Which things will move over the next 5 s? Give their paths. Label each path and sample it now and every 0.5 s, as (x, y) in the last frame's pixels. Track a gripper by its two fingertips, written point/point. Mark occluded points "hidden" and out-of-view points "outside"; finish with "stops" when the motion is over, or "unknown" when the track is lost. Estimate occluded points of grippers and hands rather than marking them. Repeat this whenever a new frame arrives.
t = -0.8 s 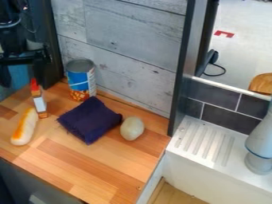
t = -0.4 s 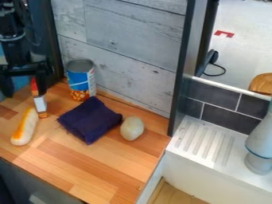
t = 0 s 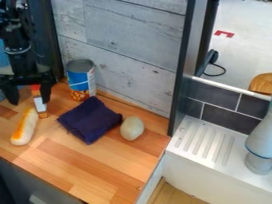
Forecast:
toy bread loaf: (25, 126) (25, 126) (25, 126) (24, 127) (20, 127) (8, 118) (1, 93) (46, 95) (90, 136) (113, 167) (122, 181)
black robot gripper: (15, 105)/(45, 103) (14, 113)/(41, 114) (13, 120)/(40, 121) (10, 129)/(36, 131) (5, 136)/(30, 138) (1, 122)/(16, 125) (0, 96)/(10, 99) (34, 104)/(58, 106) (77, 144)/(103, 148) (101, 174)/(126, 179) (109, 187)/(134, 193)

